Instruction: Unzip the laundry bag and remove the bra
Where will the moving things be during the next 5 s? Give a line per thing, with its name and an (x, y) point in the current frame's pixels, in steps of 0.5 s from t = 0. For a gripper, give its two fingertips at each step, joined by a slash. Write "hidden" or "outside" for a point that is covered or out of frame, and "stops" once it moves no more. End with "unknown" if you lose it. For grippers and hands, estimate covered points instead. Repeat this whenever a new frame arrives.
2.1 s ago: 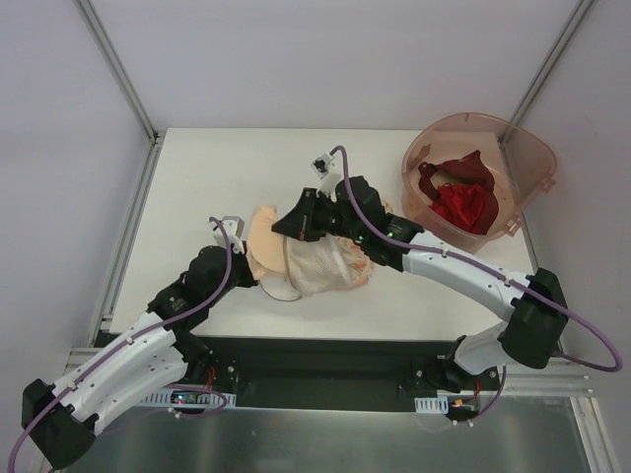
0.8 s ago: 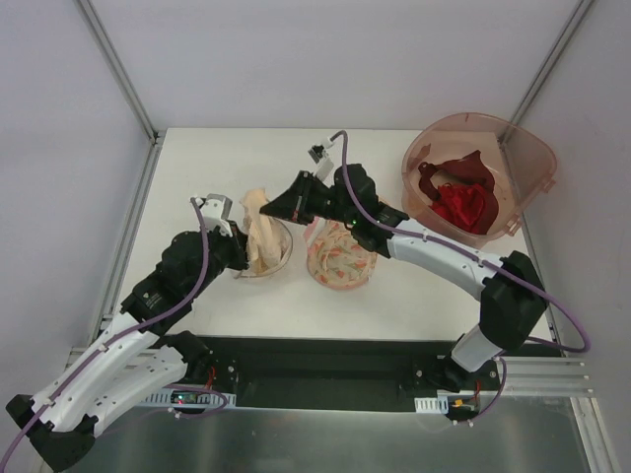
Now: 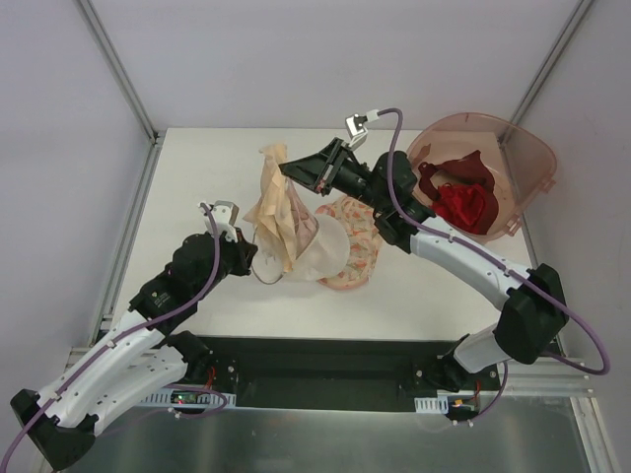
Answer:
beige bra: (273, 209) (277, 228) (278, 247) (272, 258) (271, 260) (269, 259) (264, 255) (255, 248) (237, 228) (239, 215) (253, 214)
white mesh laundry bag: (304, 249) (294, 262) (281, 271) (268, 268) stops
pale pink bra: (299, 222) (299, 235) (299, 246) hidden hidden hidden hidden (274, 265) (269, 261) stops
robot's left gripper: (256, 245)/(256, 245) (256, 247)/(257, 247) (246, 243)/(247, 243) (240, 243)/(247, 244) (242, 232)/(273, 242) (268, 238)/(269, 238) (254, 238)/(254, 238) (241, 229)/(242, 229) (211, 207)/(212, 207) (211, 192)/(212, 192) (244, 191)/(244, 191)
robot's right gripper: (279, 166)/(279, 166) (279, 169)/(279, 169) (286, 213)/(286, 213) (285, 231)/(285, 231) (279, 229)/(279, 229) (278, 230)/(278, 230) (270, 231)/(270, 231) (263, 231)/(275, 233) (267, 238)/(288, 239) (255, 259)/(280, 242) (247, 230)/(277, 208)

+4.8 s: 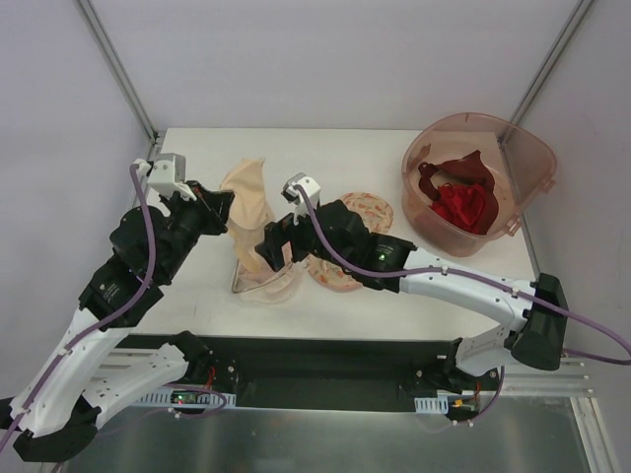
beige bra: (249, 213) (256, 215) (287, 232) (304, 241) (304, 241) (302, 241) (306, 229) (372, 162) (431, 134) (464, 190) (464, 194)
robot's left gripper: (231, 190)/(232, 190) (246, 192)/(246, 192) (251, 198)/(254, 198) (243, 206)/(252, 206) (224, 211)/(235, 211) (225, 215)/(236, 214) (227, 218)/(239, 218) (220, 220)/(236, 219) (214, 231)/(239, 231) (232, 240)/(267, 243) (246, 249)/(248, 249)
robot's right gripper: (256, 246)/(285, 224) (252, 216)/(253, 215) (325, 171)/(325, 171) (299, 216)/(330, 207) (311, 252)/(342, 241) (318, 245)/(335, 243) (328, 232)/(328, 232) (359, 182)/(359, 182) (483, 109)/(483, 109) (472, 149)/(502, 168) (381, 202)/(415, 205)

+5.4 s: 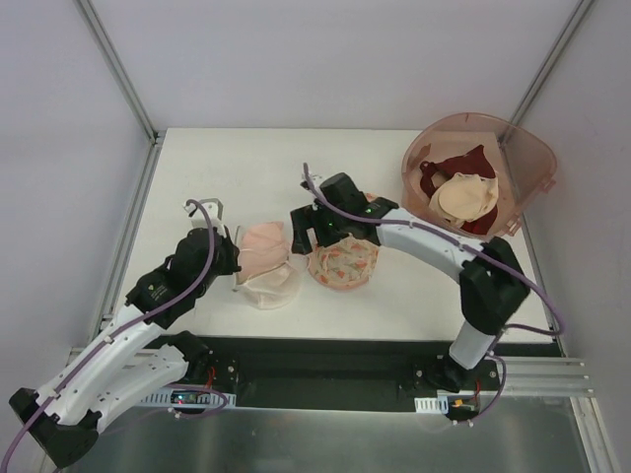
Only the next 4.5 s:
white mesh laundry bag: (267, 272) (265, 276) (265, 276) (270, 271) (276, 266) (278, 264) (279, 263) (271, 259) (238, 254) (221, 252)
pale pink bra: (263, 250) (261, 253) (261, 256) (272, 230) (285, 199) (386, 154) (462, 168) (462, 199) (480, 195) (492, 191)
robot's left gripper: (237, 247)/(237, 247) (241, 250)/(242, 250) (246, 251)/(246, 251) (247, 250)/(247, 250) (248, 253)/(248, 253) (248, 254)/(248, 254) (250, 256)/(250, 256) (238, 242)/(238, 242) (187, 216)/(224, 207) (191, 229)/(229, 225)
robot's right gripper: (293, 249)/(318, 239) (264, 242)/(289, 234) (256, 234)/(279, 228) (271, 234)/(271, 234) (292, 182)/(292, 182) (420, 106)/(420, 106) (486, 134)/(523, 149) (465, 152)/(503, 165) (403, 201)/(440, 205) (390, 218)/(428, 217)

